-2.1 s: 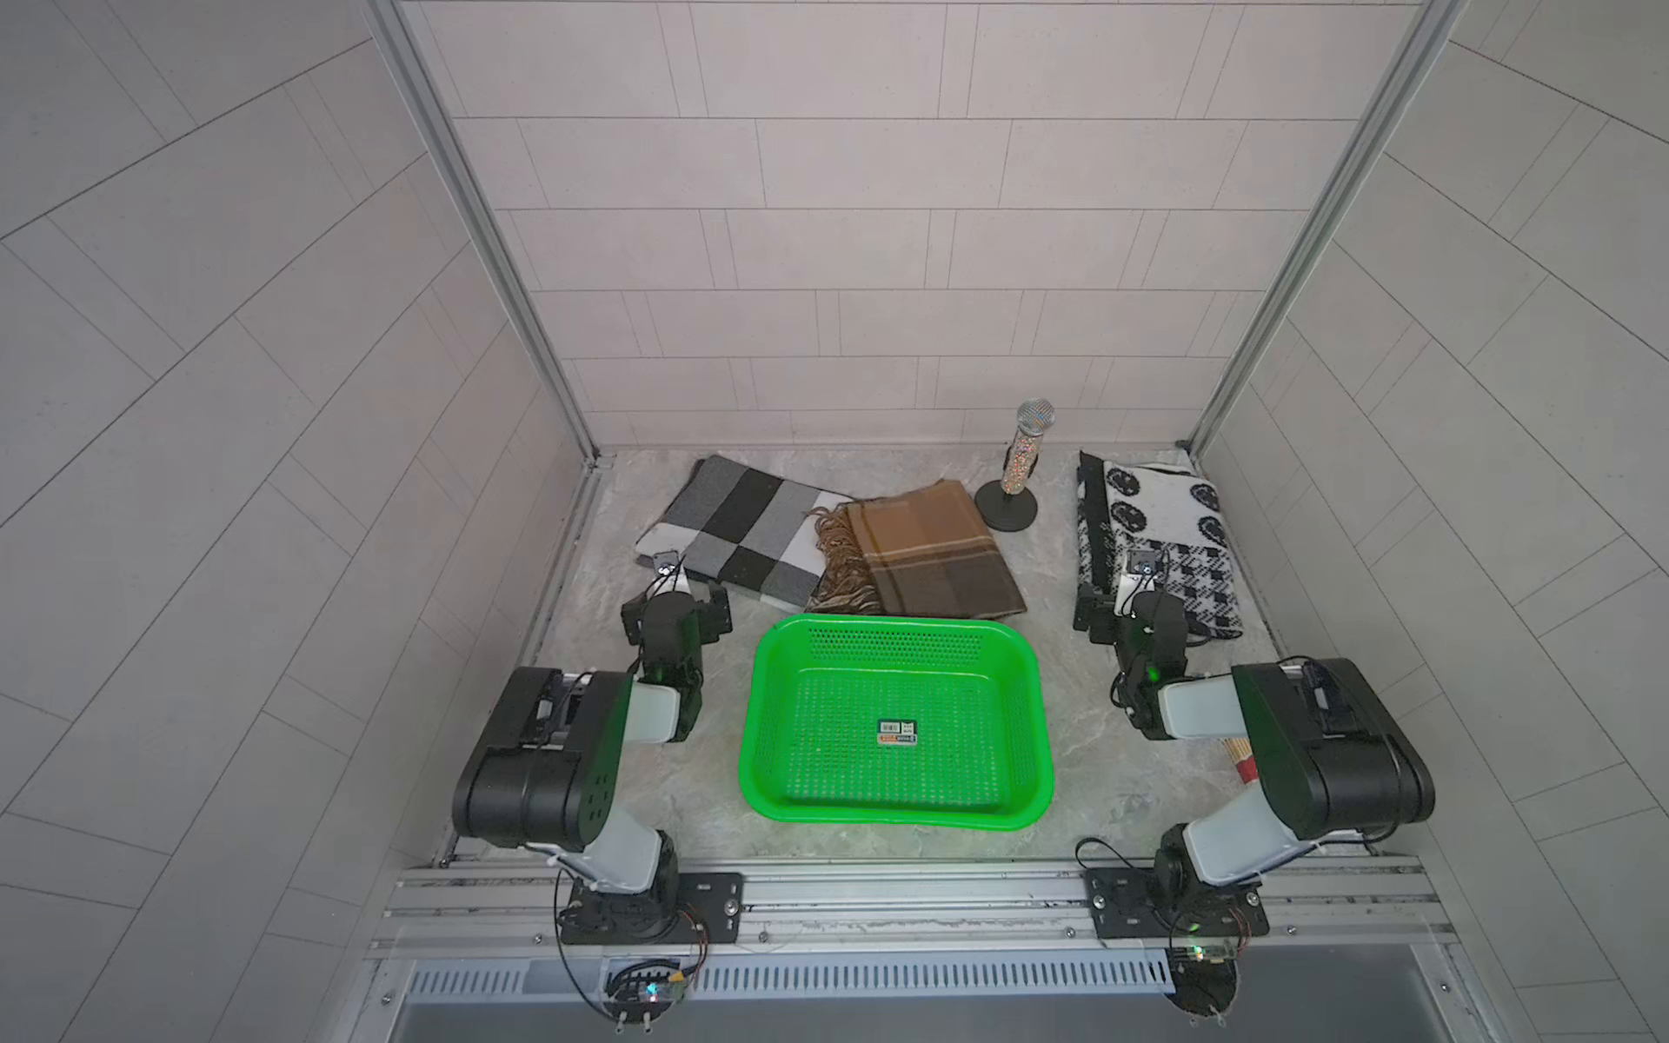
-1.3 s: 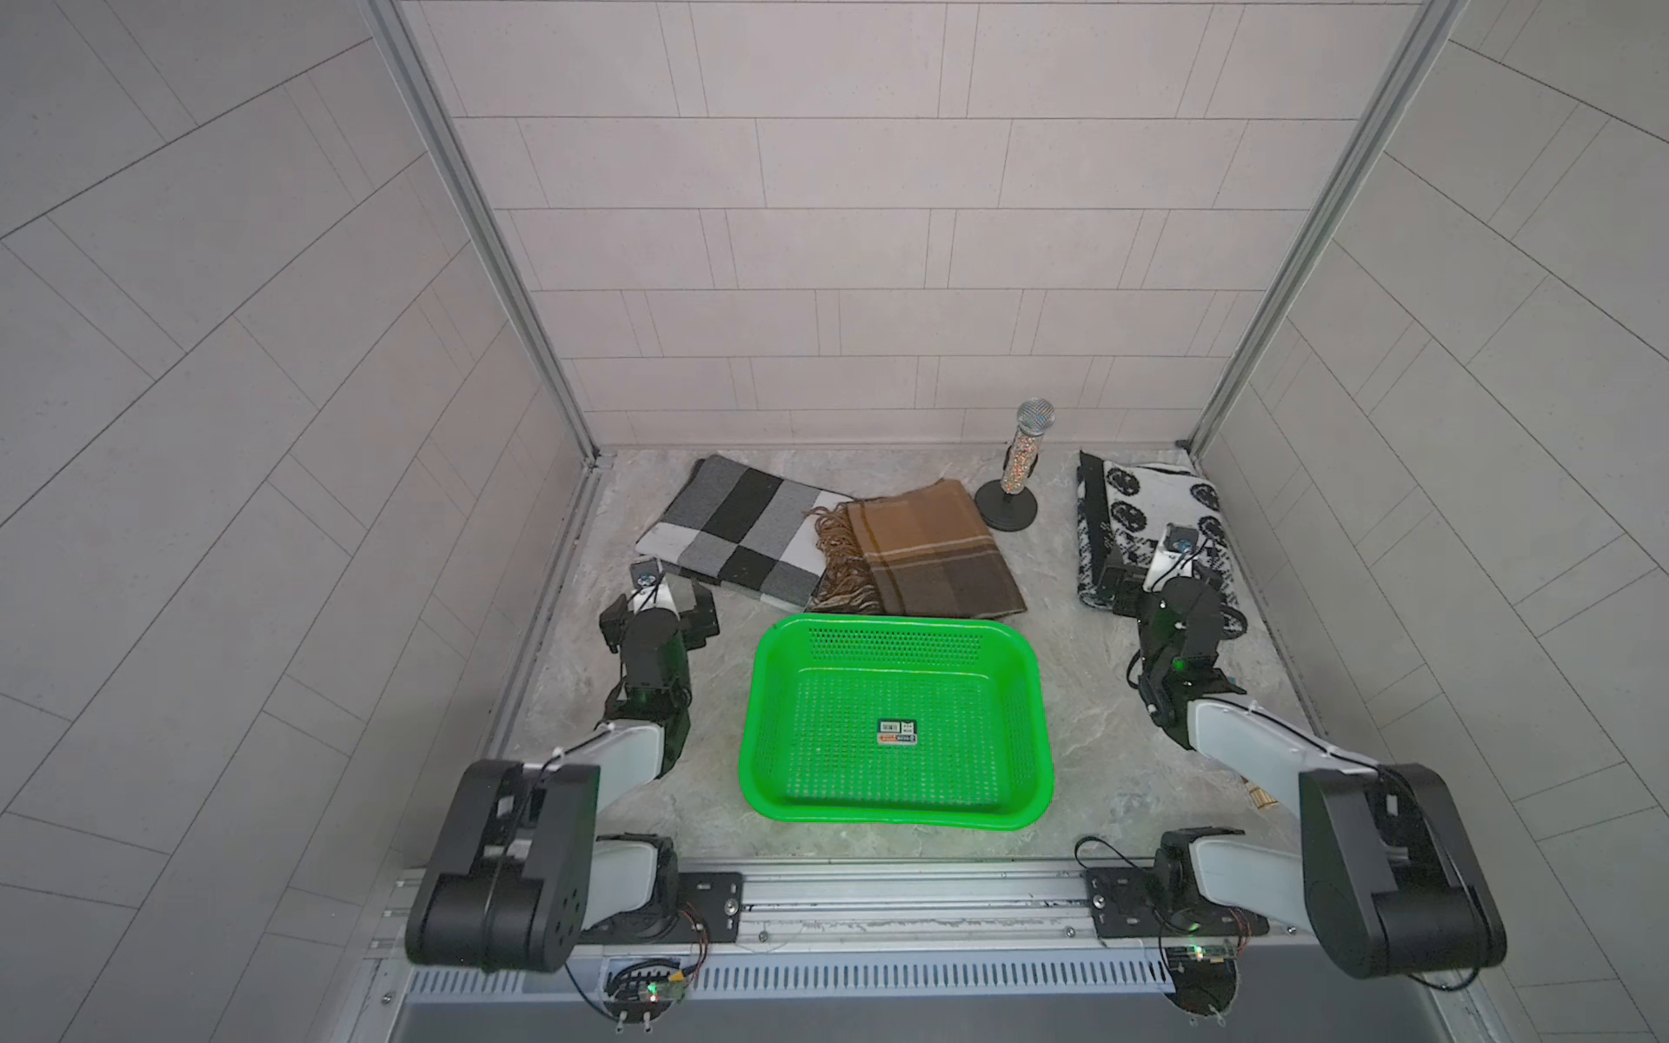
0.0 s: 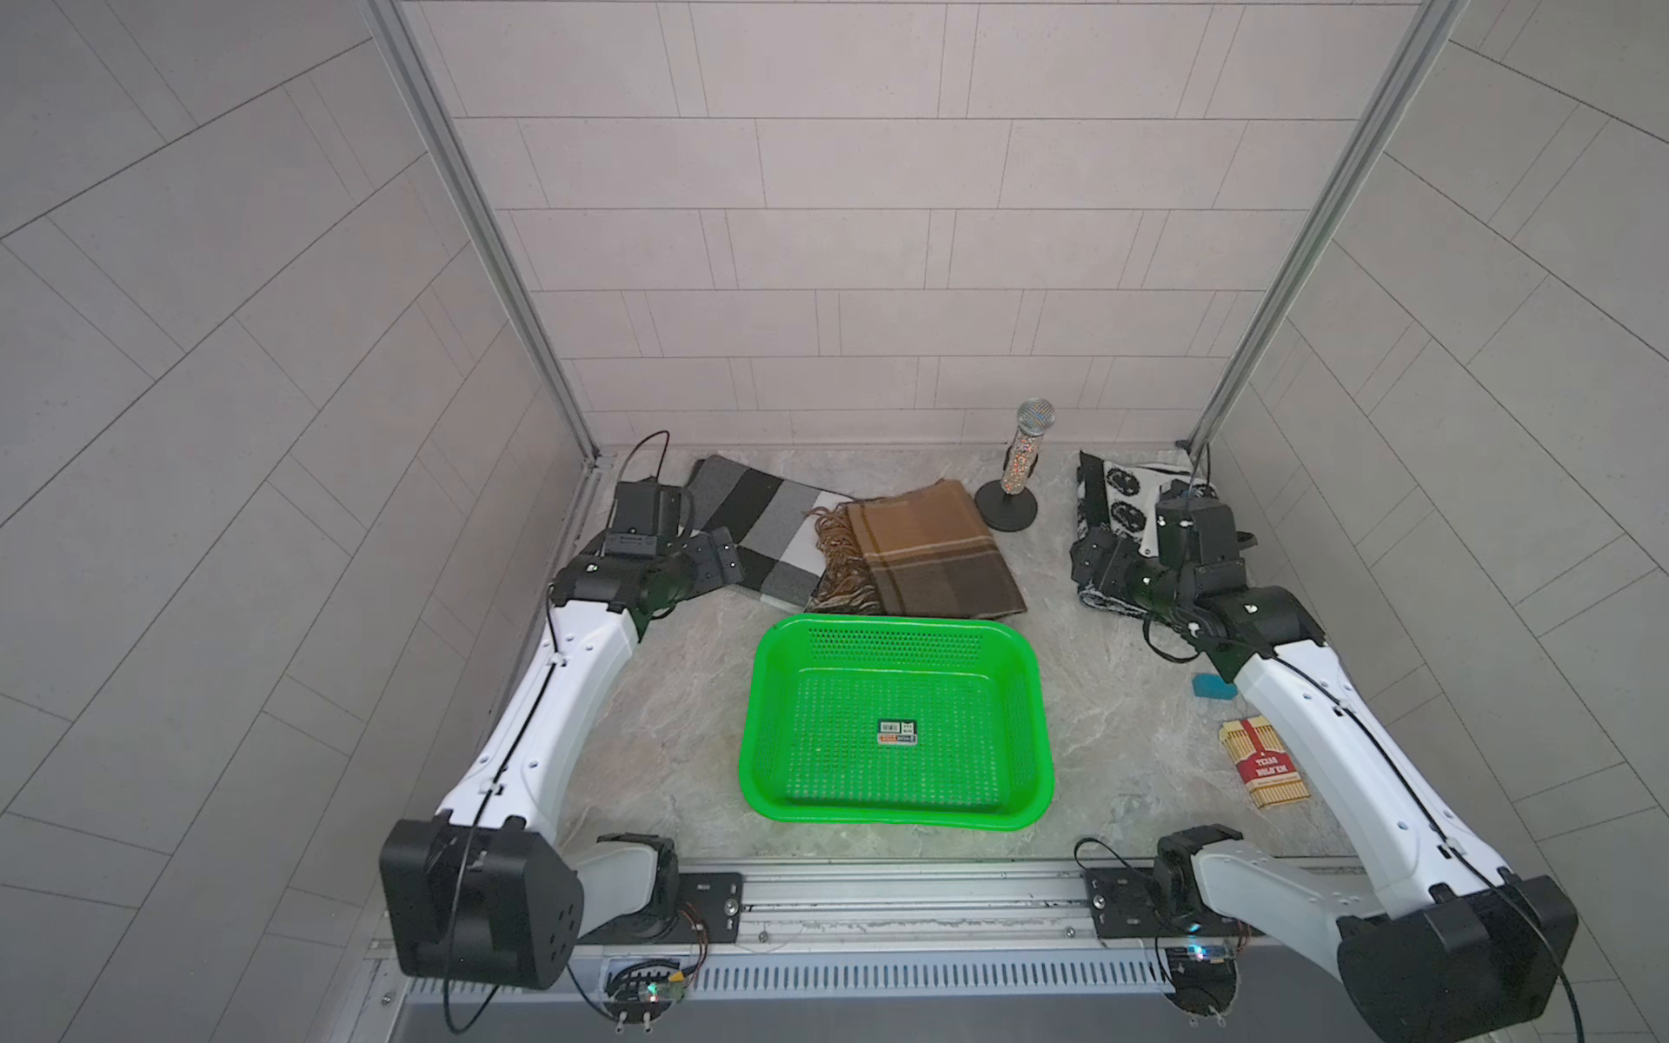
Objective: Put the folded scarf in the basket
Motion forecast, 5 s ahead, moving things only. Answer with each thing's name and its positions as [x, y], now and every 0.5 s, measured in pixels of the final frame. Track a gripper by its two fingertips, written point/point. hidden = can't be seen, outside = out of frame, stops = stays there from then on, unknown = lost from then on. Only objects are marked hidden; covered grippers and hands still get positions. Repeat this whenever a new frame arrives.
green plastic basket: [897, 720] [897, 720] [897, 720] [892, 717] [883, 707] [872, 720] [860, 738] [850, 747] stops
left gripper: [694, 542]/[735, 553] [677, 591]/[726, 575] [661, 629]/[716, 586] [685, 614]/[727, 569] [692, 608]/[732, 563] [689, 608]/[730, 565] [681, 603]/[722, 561] [674, 596]/[714, 552] [687, 592]/[723, 547] [705, 588]/[738, 542] [718, 577]/[753, 534]
right gripper: [1075, 553]/[1116, 574] [1056, 589]/[1091, 611] [1028, 616]/[1056, 640] [997, 614]/[1013, 635] [981, 602]/[991, 615] [988, 617]/[998, 630] [977, 617]/[990, 634] [954, 594]/[971, 619] [995, 617]/[1018, 645] [1006, 617]/[1031, 644] [977, 596]/[1002, 625]

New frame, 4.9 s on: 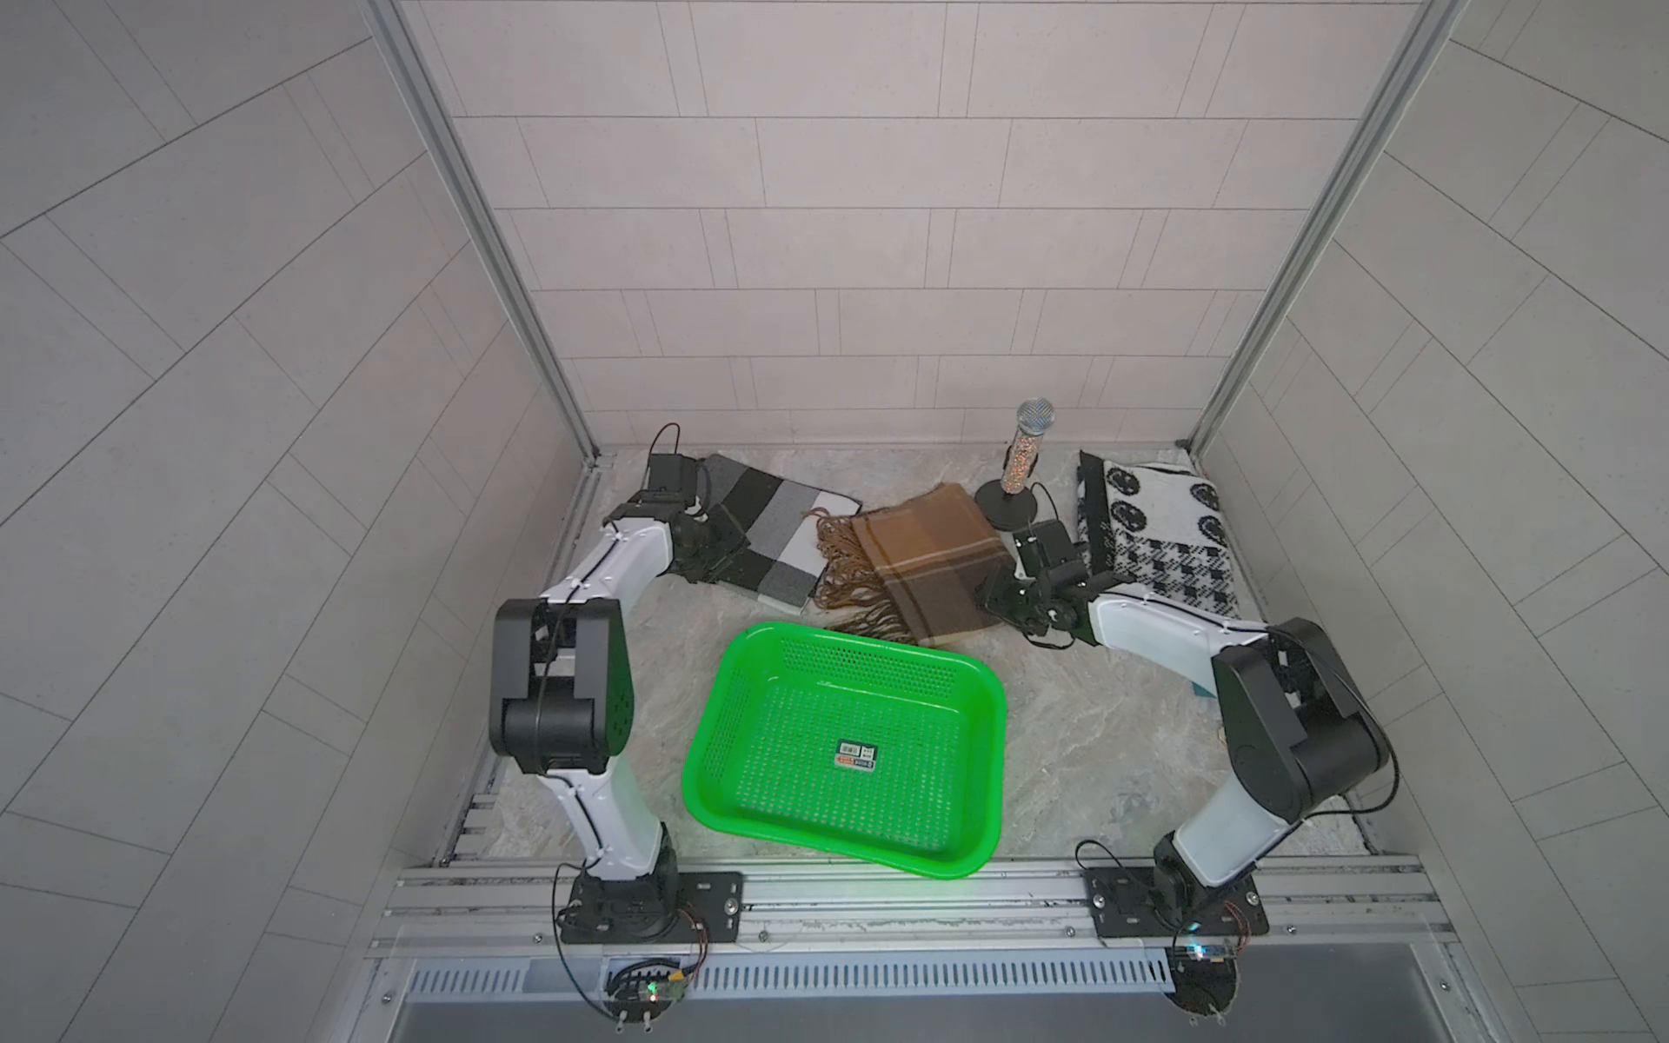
brown fringed plaid scarf: [926, 566] [926, 566] [928, 571] [970, 600] [970, 600] [970, 600] [971, 600] [973, 602] [973, 602] [962, 557] [923, 524]
left gripper: [712, 579]/[746, 535] [743, 568]/[780, 532] [777, 555]/[811, 524] [897, 514]/[907, 495] [931, 568]/[944, 547] [944, 567]/[959, 546] [943, 574]/[958, 554] [947, 572]/[959, 558] [947, 566]/[957, 555] [921, 512]/[931, 501] [869, 474]/[880, 462]
right gripper: [978, 595]/[1001, 621] [973, 602]/[1004, 644] [991, 608]/[1017, 644] [1046, 639]/[1067, 668] [1046, 639]/[1067, 668] [1045, 639]/[1066, 668] [1042, 642]/[1062, 668] [1038, 645]/[1055, 667] [1040, 636]/[1051, 649] [1026, 587]/[1036, 600] [991, 548]/[1001, 561]

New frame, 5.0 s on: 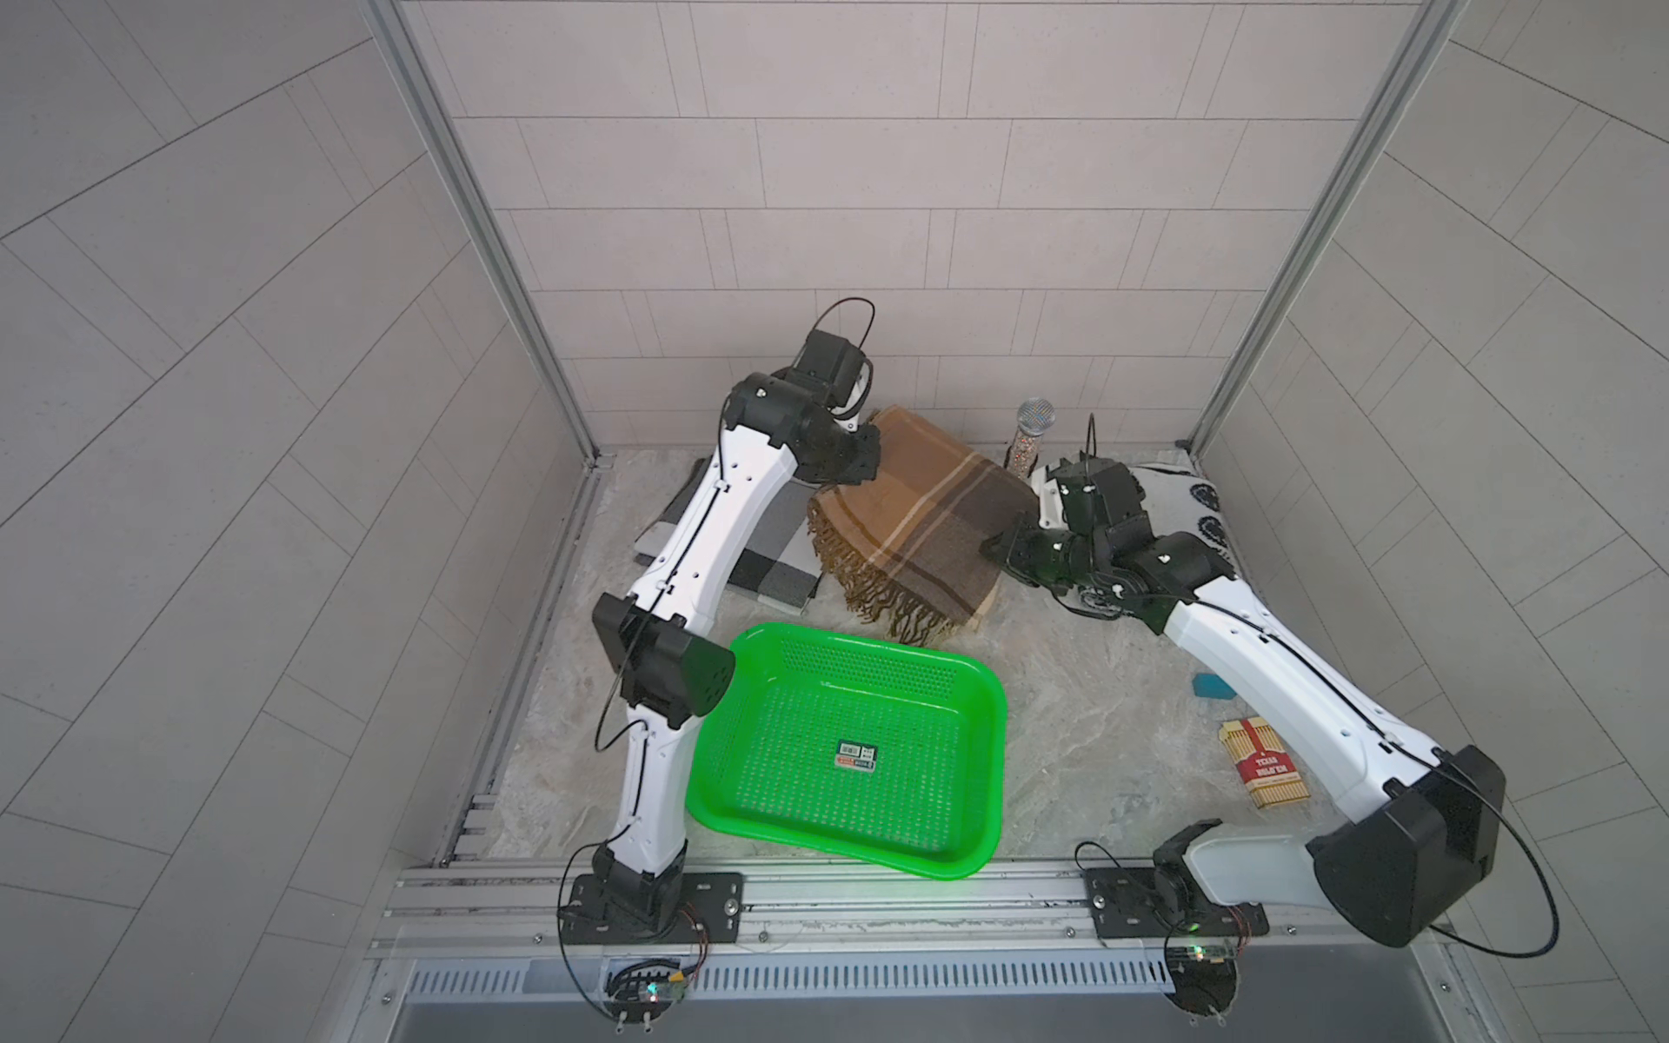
green plastic basket: [848, 748] [848, 748] [848, 748] [848, 748] [848, 748] [848, 748] [865, 741] [903, 725] [916, 723] stops
brown fringed plaid scarf: [921, 521] [889, 605] [874, 692] [859, 720] [849, 738] [845, 747] [866, 744] [911, 730] [927, 727] stops
left gripper: [866, 472]/[876, 459] [805, 582]/[813, 567] [786, 665]/[794, 649] [773, 704]/[781, 688] [774, 717]/[782, 701] [770, 725]/[778, 709] [777, 722]/[786, 707] [799, 705]/[811, 691] [825, 714]/[838, 702] [847, 733]/[860, 722] [846, 734]/[859, 724]
right gripper: [988, 545]/[999, 558] [966, 604]/[974, 617] [950, 687]/[958, 700] [935, 713]/[942, 726] [922, 732]/[930, 745] [921, 740]/[929, 750] [943, 733]/[952, 743] [987, 711]/[997, 722] stops

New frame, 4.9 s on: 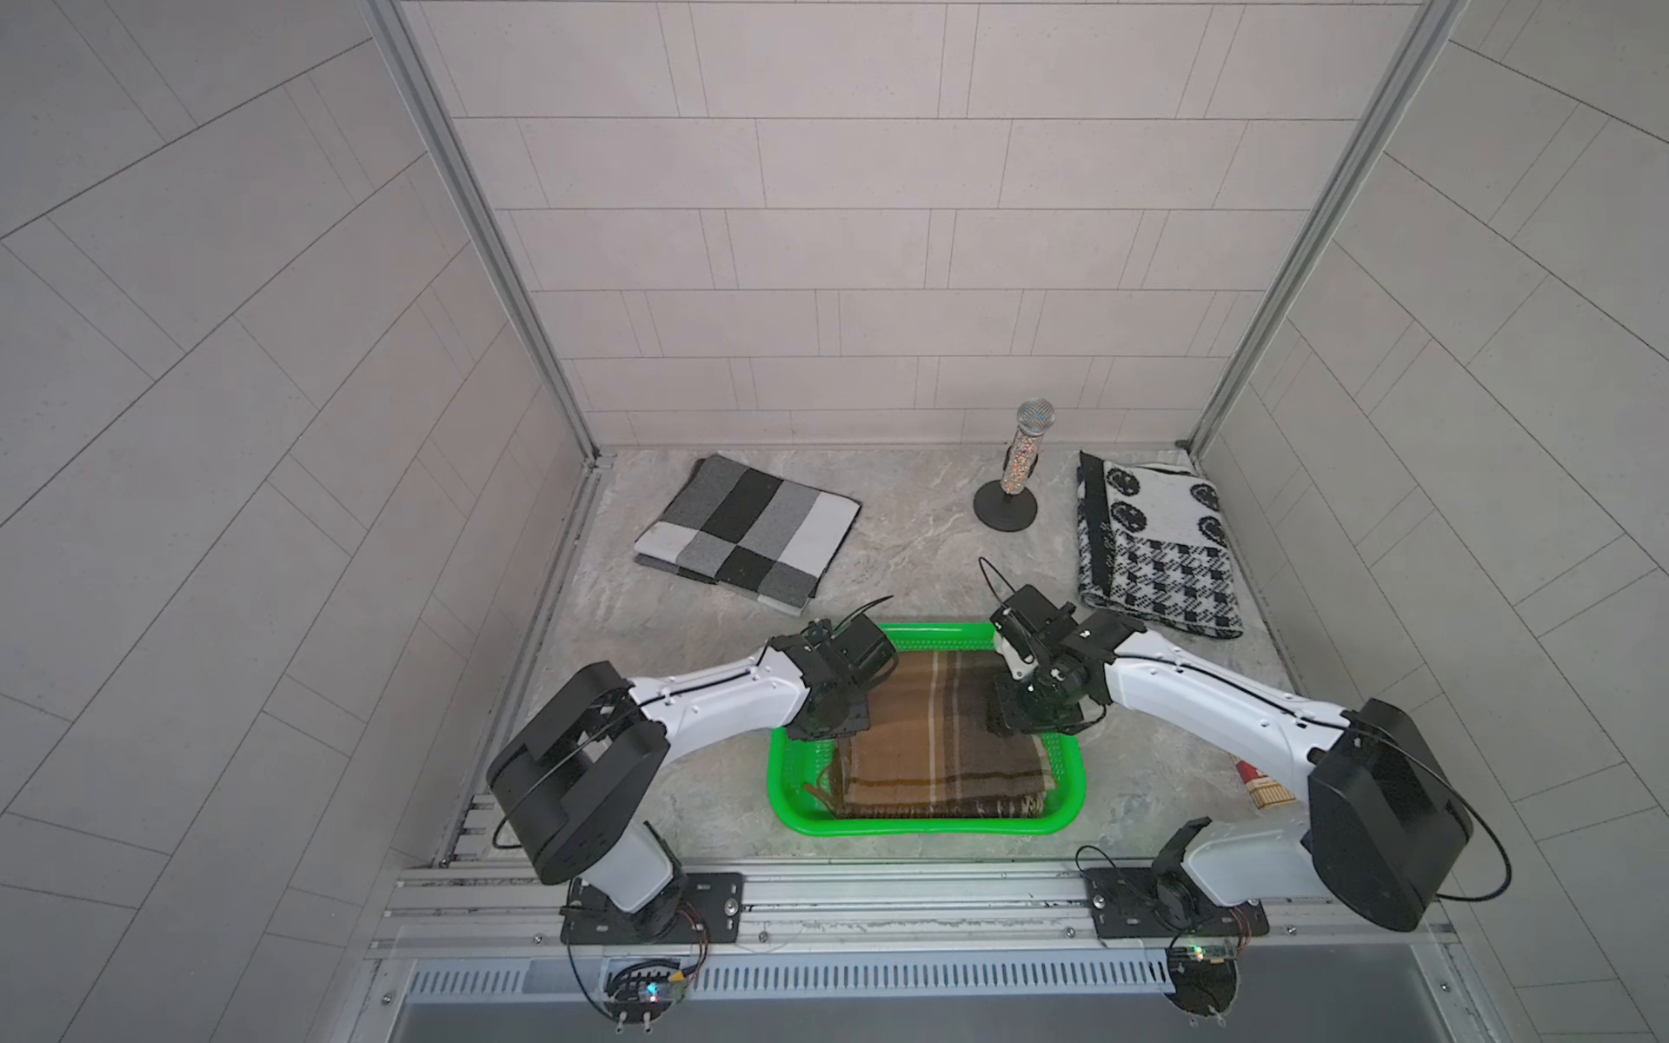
grey and black checked scarf: [748, 529] [748, 529] [748, 529] [748, 529] [748, 529] [748, 529] [750, 531] [763, 544] [780, 561] stops
left gripper: [848, 735]/[861, 725] [837, 729]/[850, 718] [846, 739]/[859, 728] [854, 743]/[867, 733] [833, 730]/[850, 718] [766, 631]/[791, 606] [720, 572]/[752, 544] [734, 584]/[764, 556] [767, 615]/[793, 589] [686, 595]/[733, 545] [665, 597]/[715, 548]
right gripper: [994, 717]/[1004, 727] [1011, 708]/[1021, 719] [1014, 707]/[1025, 717] [1013, 705]/[1024, 717] [1002, 689]/[1015, 711] [985, 637]/[1002, 664] [927, 579]/[938, 610] [895, 550]/[903, 581] [879, 532]/[887, 563] [863, 519]/[863, 550] [861, 527]/[858, 558]

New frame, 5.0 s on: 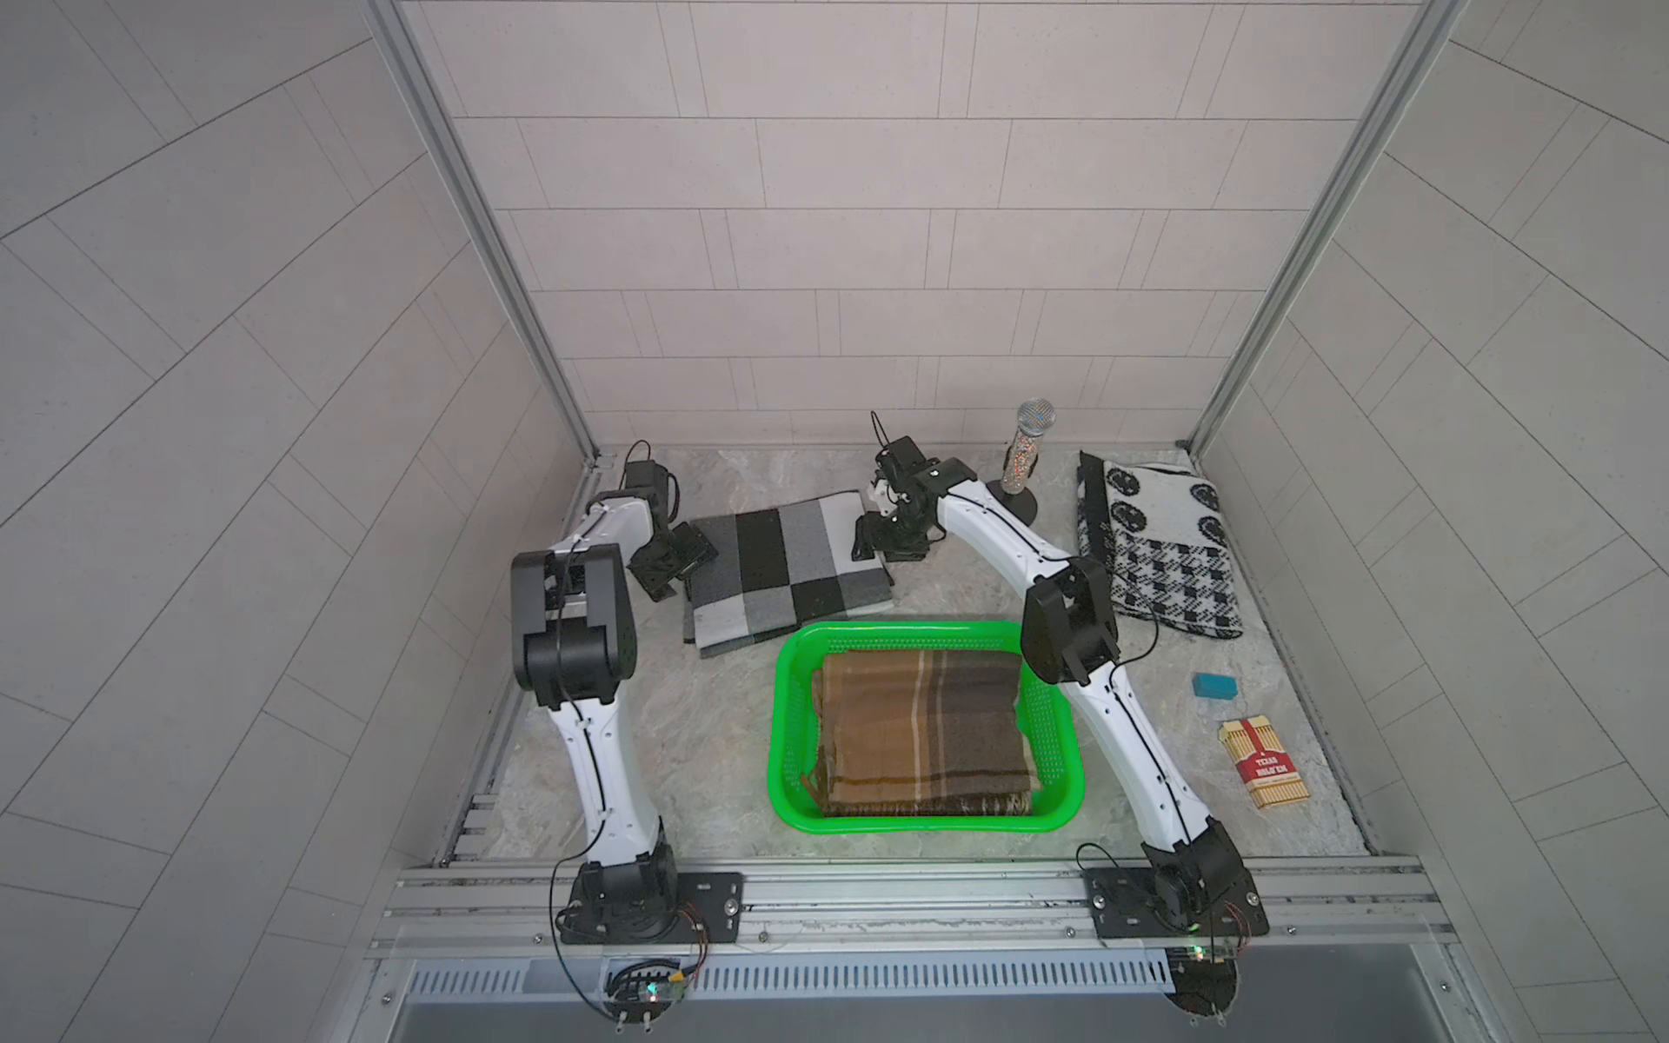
grey and black checked scarf: [785, 571] [785, 571] [789, 567] [794, 560] [807, 536] [854, 567] [900, 643] [921, 706] [923, 724] stops
left gripper: [665, 597]/[714, 548] [681, 592]/[722, 550] [702, 581]/[720, 561] [717, 560]/[728, 547] [727, 524]/[738, 511] [765, 546]/[775, 532] [792, 617]/[802, 604] [803, 683]/[814, 670] [808, 708]/[818, 695] [804, 714]/[816, 699] [830, 712]/[855, 694]
right gripper: [861, 527]/[858, 558] [858, 527]/[853, 561] [854, 540]/[853, 558] [849, 528]/[849, 541] [861, 500]/[861, 513] [923, 531]/[925, 545] [984, 609]/[988, 625] [1010, 681]/[1015, 697] [1007, 712]/[1012, 728] [1016, 717]/[1024, 735] [1029, 690]/[1042, 728]

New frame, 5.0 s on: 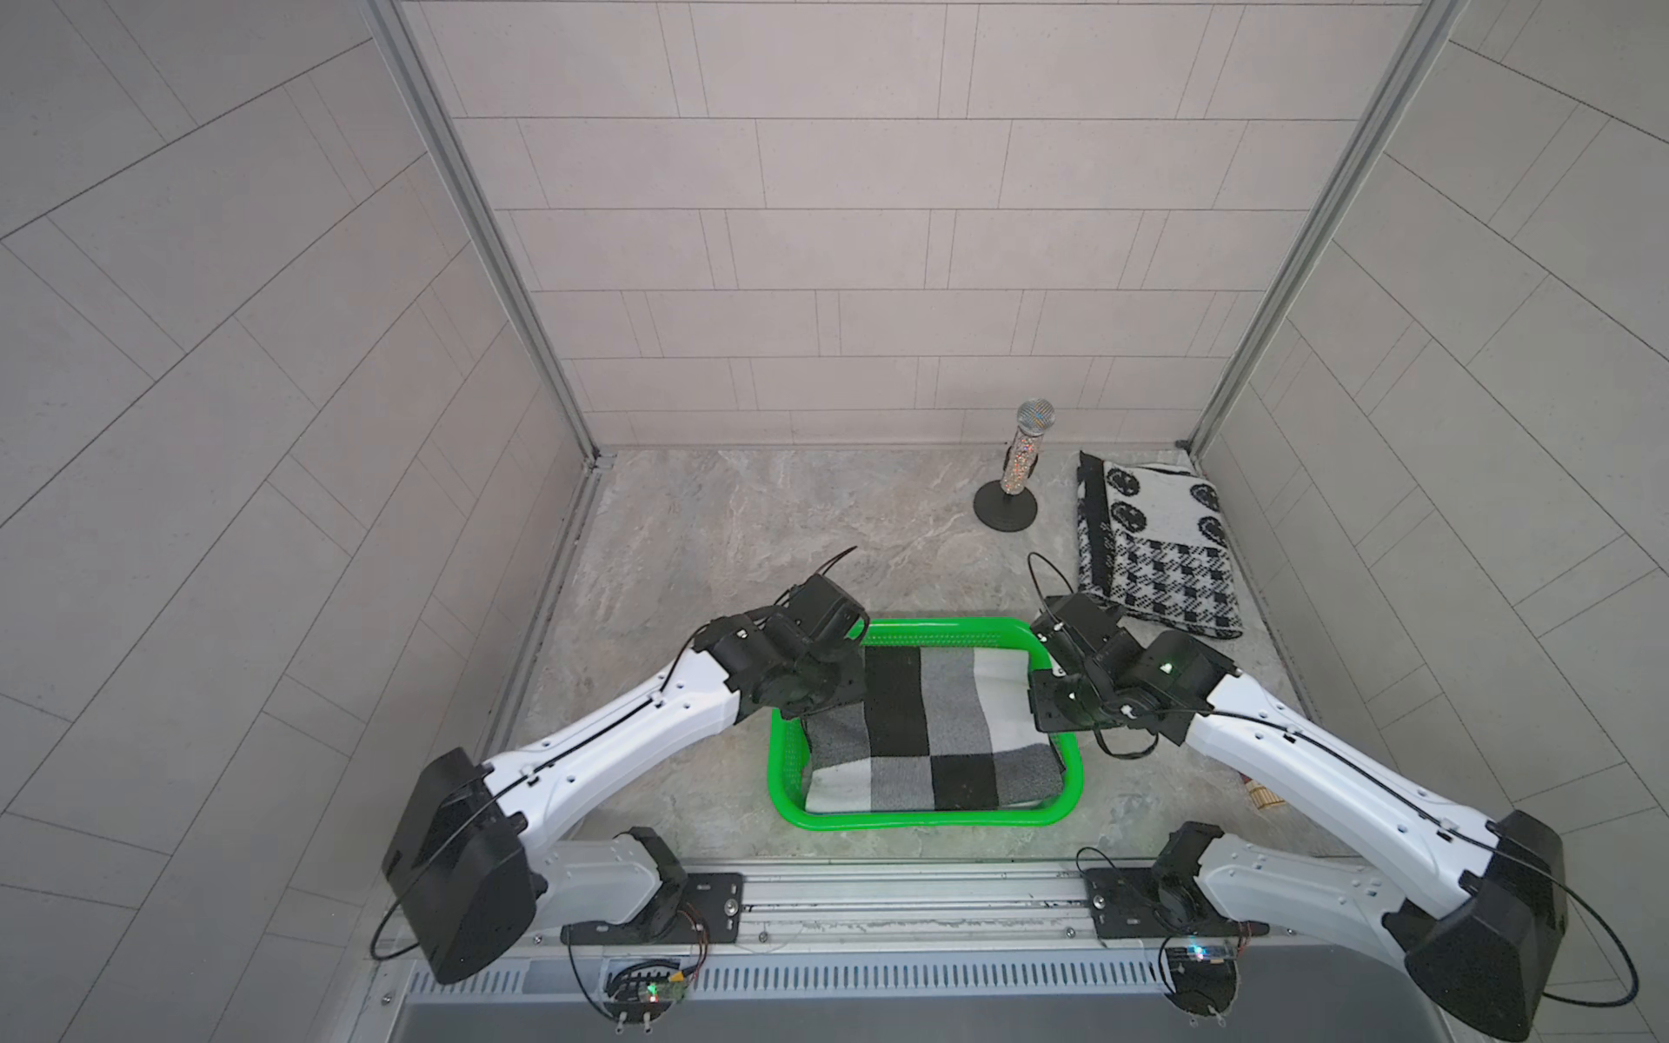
green plastic basket: [926, 722] [926, 722] [887, 701] stops
grey and black checked scarf: [928, 727] [928, 727] [892, 709] stops
black and white houndstooth smiley scarf: [1155, 545] [1155, 545] [1155, 545] [1155, 545] [1153, 545] [1106, 574] [1098, 602] [1093, 636] [1093, 636] [1076, 637] [1064, 641]
left gripper: [832, 712]/[858, 694] [834, 727]/[858, 712] [793, 686]/[816, 668] [821, 626]/[850, 600] [853, 644]/[884, 621] [858, 647]/[889, 623] [884, 647]/[915, 626] [934, 657]/[965, 636] [941, 626]/[970, 608] [939, 627]/[968, 609] [902, 568]/[931, 550]
right gripper: [1030, 688]/[1043, 727] [1088, 615]/[1111, 647] [1127, 537]/[1155, 571] [1140, 548]/[1168, 587] [1098, 540]/[1129, 576] [1046, 563]/[1077, 597] [1038, 610]/[1072, 644] [1043, 647]/[1080, 681] [1059, 561]/[1090, 595] [1009, 574]/[1040, 606] [1004, 584]/[1035, 618]

